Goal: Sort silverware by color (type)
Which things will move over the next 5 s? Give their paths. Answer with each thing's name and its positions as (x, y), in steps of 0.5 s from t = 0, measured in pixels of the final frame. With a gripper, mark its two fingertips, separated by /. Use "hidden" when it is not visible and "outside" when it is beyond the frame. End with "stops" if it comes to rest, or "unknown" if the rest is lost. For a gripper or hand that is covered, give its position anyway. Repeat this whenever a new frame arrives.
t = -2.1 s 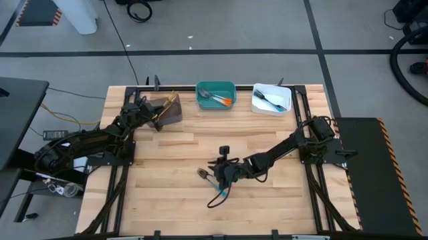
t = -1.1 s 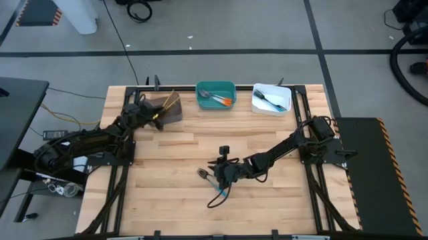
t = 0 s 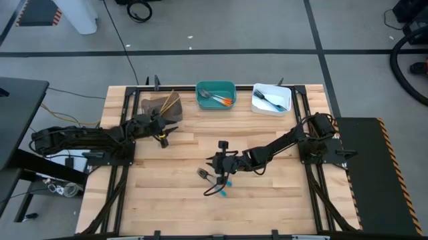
robot's left gripper: (177, 123)/(178, 127) (177, 123)/(178, 127) (177, 123)/(178, 127) (177, 123)/(178, 127) (177, 123)/(178, 127) (177, 123)/(178, 126) (179, 122)/(181, 126) (182, 125)/(183, 129) (178, 140)/(179, 145) (174, 146)/(175, 150) (173, 152)/(174, 157)

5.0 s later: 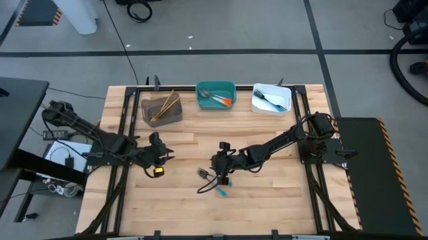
robot's left gripper: (173, 152)/(174, 157) (174, 155)/(175, 159) (175, 155)/(176, 159) (177, 157)/(178, 161) (178, 163)/(179, 167) stops
robot's right gripper: (210, 168)/(210, 161) (211, 167)/(211, 160) (210, 166)/(211, 159) (207, 171)/(208, 163) (209, 174)/(210, 167) (209, 179)/(209, 172) (211, 185)/(211, 177) (210, 183)/(211, 175) (210, 184)/(211, 177) (210, 184)/(211, 178) (212, 183)/(212, 180)

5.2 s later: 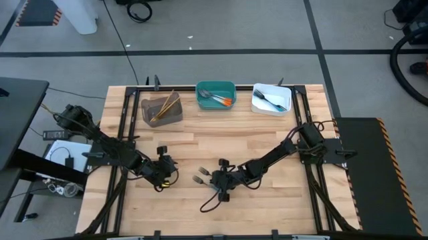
robot's left gripper: (177, 165)/(177, 169) (176, 165)/(177, 169) (176, 164)/(176, 169) (176, 164)/(176, 169) (176, 164)/(176, 169) (176, 165)/(176, 169) (176, 165)/(176, 169) (178, 167)/(178, 172) (178, 173)/(178, 178) stops
robot's right gripper: (212, 182)/(212, 182) (212, 175)/(212, 175) (212, 172)/(212, 172) (212, 173)/(212, 173) (213, 172)/(213, 172) (213, 172)/(213, 171) (212, 169)/(212, 166) (208, 180)/(209, 175) (203, 185)/(204, 180) (204, 186)/(205, 180) (207, 188)/(208, 183)

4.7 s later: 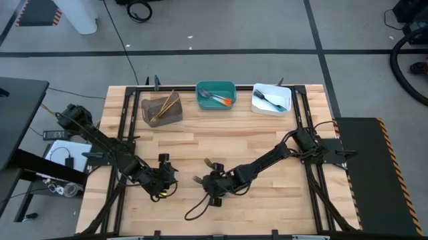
blue-handled fork: (209, 186) (209, 188) (210, 185) (210, 183) (210, 180) (212, 176) (213, 171) (214, 165) (217, 159) (220, 153) (224, 145)
robot's left gripper: (178, 172)/(177, 181) (178, 172)/(177, 181) (178, 172)/(177, 181) (178, 172)/(178, 181) (177, 173)/(176, 182) (177, 172)/(176, 182) (177, 167)/(177, 176) (177, 162)/(177, 171) (176, 158)/(176, 167) (170, 149)/(170, 158) (169, 144)/(170, 153)
robot's right gripper: (206, 189)/(206, 183) (208, 186)/(208, 185) (209, 184)/(209, 184) (207, 184)/(207, 184) (209, 177)/(209, 177) (210, 174)/(210, 174) (213, 170)/(213, 170) (213, 164)/(213, 163) (214, 158)/(214, 158) (218, 153)/(218, 152) (222, 145)/(222, 145)

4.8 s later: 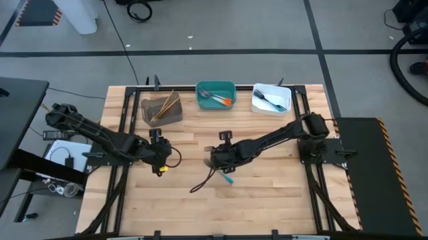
blue-handled fork: (222, 149) (227, 139) (235, 135) (241, 127) (245, 119) (249, 111) (256, 106) (267, 100) (270, 96) stops
robot's left gripper: (169, 145)/(170, 154) (170, 142)/(171, 151) (173, 141)/(174, 150) (173, 141)/(174, 150) (173, 141)/(175, 150) (173, 141)/(175, 150) (173, 141)/(175, 150) (173, 141)/(175, 150) (178, 144)/(179, 153) (177, 149)/(178, 158) (177, 151)/(178, 160)
robot's right gripper: (220, 148)/(220, 148) (226, 139)/(226, 139) (233, 135)/(233, 135) (239, 127)/(239, 127) (242, 119)/(242, 118) (247, 111)/(247, 111) (254, 106)/(254, 106) (264, 96)/(264, 96) (269, 93)/(269, 92) stops

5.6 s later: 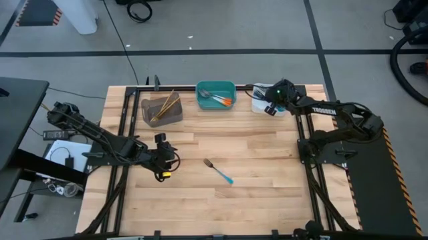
robot's right gripper: (272, 94)/(272, 94) (271, 96)/(271, 96) (267, 98)/(268, 97) (267, 98)/(268, 97) (267, 99)/(269, 96) (266, 97)/(270, 92) (265, 93)/(270, 88) (262, 95)/(266, 90) (258, 98)/(263, 93) (253, 101)/(257, 95) (245, 107)/(248, 100)

